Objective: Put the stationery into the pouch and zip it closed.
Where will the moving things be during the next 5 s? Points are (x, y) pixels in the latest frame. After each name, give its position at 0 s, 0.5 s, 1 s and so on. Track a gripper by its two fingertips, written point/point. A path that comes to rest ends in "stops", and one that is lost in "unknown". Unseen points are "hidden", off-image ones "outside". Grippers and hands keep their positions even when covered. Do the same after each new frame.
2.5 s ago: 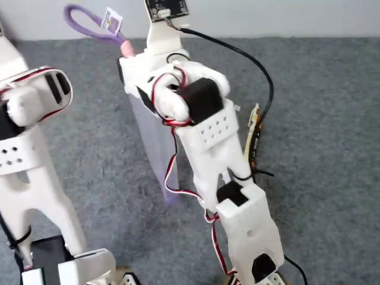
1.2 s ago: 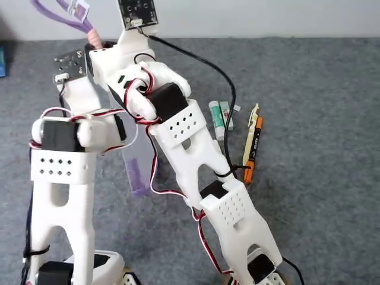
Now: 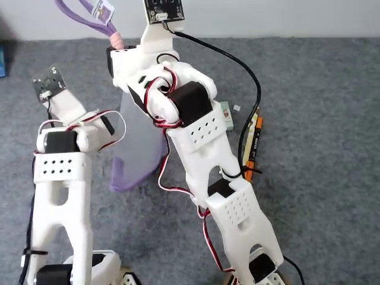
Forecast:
translucent purple zip pouch: (140, 126) (141, 131) (148, 131) (167, 137) (186, 144) (193, 156) (189, 173) (154, 187) (130, 182) stops
left gripper: (100, 135)/(105, 131) (89, 134)/(94, 131) (86, 132)/(93, 129) (123, 147)/(130, 146) (159, 162)/(167, 163) (151, 162)/(160, 162) (131, 157)/(139, 156) (105, 151)/(113, 150) (87, 151)/(95, 149) (78, 151)/(85, 149) (66, 155)/(73, 153)
right gripper: (116, 53)/(125, 50) (123, 62)/(131, 59) (147, 64)/(154, 61) (169, 74)/(176, 72) (191, 85)/(199, 83) (216, 112)/(223, 111) (233, 152)/(239, 151) (209, 192)/(216, 191) (191, 190)/(203, 189) (202, 190)/(217, 183) (219, 191)/(227, 175)

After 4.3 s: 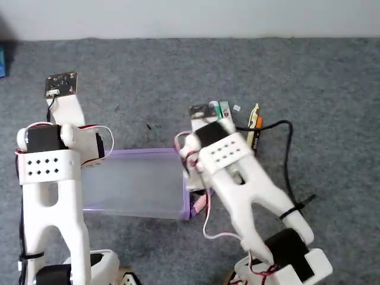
translucent purple zip pouch: (128, 183) (128, 183) (128, 183) (128, 183) (128, 183) (126, 176) (123, 163) (119, 158) (112, 152) (113, 149) (120, 151)
left gripper: (82, 150)/(90, 148) (72, 153)/(79, 151) (54, 161)/(61, 158) (35, 170)/(40, 166) (27, 173)/(32, 169) (27, 174)/(32, 170) (27, 174)/(32, 170) (49, 157)/(56, 155) (87, 151)/(94, 152) (94, 150)/(102, 151) (81, 142)/(89, 142)
right gripper: (192, 191)/(210, 189) (216, 189)/(226, 175) (214, 197)/(220, 180) (204, 208)/(209, 190) (200, 209)/(203, 197) (194, 190)/(197, 183) (184, 161)/(188, 154) (158, 139)/(162, 132) (134, 117)/(138, 110) (126, 111)/(130, 105) (123, 118)/(127, 112)

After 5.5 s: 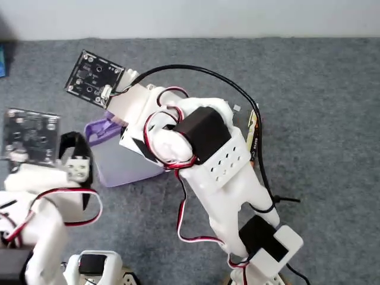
translucent purple zip pouch: (127, 152) (127, 154) (127, 156) (128, 155) (129, 153) (128, 153) (125, 152) (122, 151) (121, 150) (121, 150) (117, 153)
left gripper: (69, 134)/(77, 134) (60, 137)/(74, 134) (67, 135)/(84, 132) (83, 135)/(95, 133) (93, 139)/(98, 137) (91, 142)/(96, 140) (81, 143)/(86, 142) (71, 144)/(77, 143) (69, 144)/(75, 144) (69, 144)/(75, 144) (65, 147)/(71, 146)
right gripper: (120, 125)/(124, 119) (120, 134)/(124, 128) (120, 138)/(125, 132) (122, 135)/(127, 129) (125, 131)/(130, 125) (131, 132)/(135, 126) (155, 129)/(159, 123) (179, 126)/(182, 120) (197, 126)/(212, 114) (214, 127)/(243, 107) (217, 143)/(240, 128)

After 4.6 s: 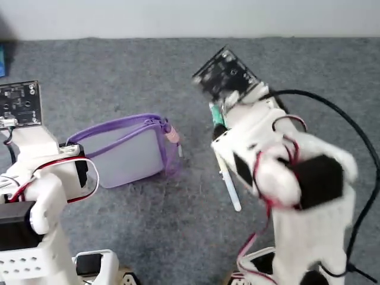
translucent purple zip pouch: (121, 150) (116, 154) stops
cream and pale blue pen: (226, 175) (226, 175) (226, 175) (226, 175) (224, 173) (226, 152) (203, 130) (146, 112) (99, 119) hidden (131, 167)
left gripper: (69, 144)/(75, 144) (64, 148)/(70, 147) (61, 150)/(66, 149) (61, 149)/(66, 148) (61, 149)/(66, 148) (60, 146)/(66, 145) stops
right gripper: (217, 127)/(249, 106) (217, 147)/(238, 133) (211, 158)/(227, 150) (210, 163)/(226, 156) (214, 160)/(221, 157) (218, 136)/(228, 134) (197, 112)/(212, 110) (139, 100)/(159, 94) (88, 113)/(107, 103) (94, 120)/(121, 91) (180, 94)/(206, 83)

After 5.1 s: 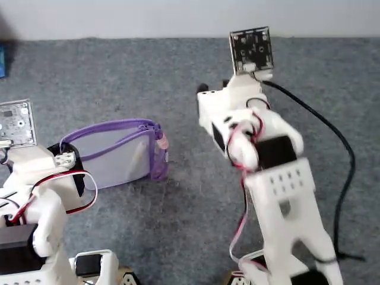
green and white glue stick: hidden (218, 121) (218, 121) (216, 121) (210, 128) (205, 115) (194, 65) (146, 89) (83, 79) (88, 96) (91, 115)
right gripper: (202, 87)/(226, 82) (206, 115)/(226, 112) (208, 118)/(226, 115) (207, 119)/(222, 117) (203, 124)/(214, 122) (199, 113)/(211, 111) (186, 69)/(201, 66) (136, 97)/(157, 91) (71, 88)/(95, 80) (77, 106)/(99, 95) (89, 120)/(108, 108)

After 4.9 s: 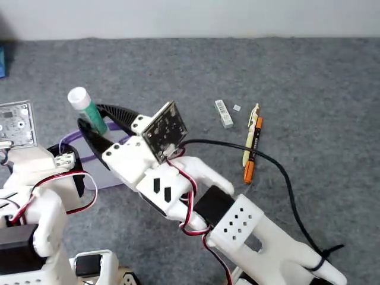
green and white glue stick: (88, 111) (101, 131) (113, 150) (123, 166) stops
small white and green eraser: (224, 113) hidden hidden hidden (224, 113) (224, 113) hidden hidden hidden (172, 114) (111, 98)
right gripper: (80, 121)/(99, 108) (127, 116)/(146, 106) (175, 110)/(193, 104) (214, 107)/(231, 103) (217, 110)/(235, 109) (217, 112)/(233, 110) (219, 116)/(231, 113) (218, 107)/(227, 104) (201, 99)/(213, 95) (171, 121)/(187, 114) (102, 108)/(122, 99)

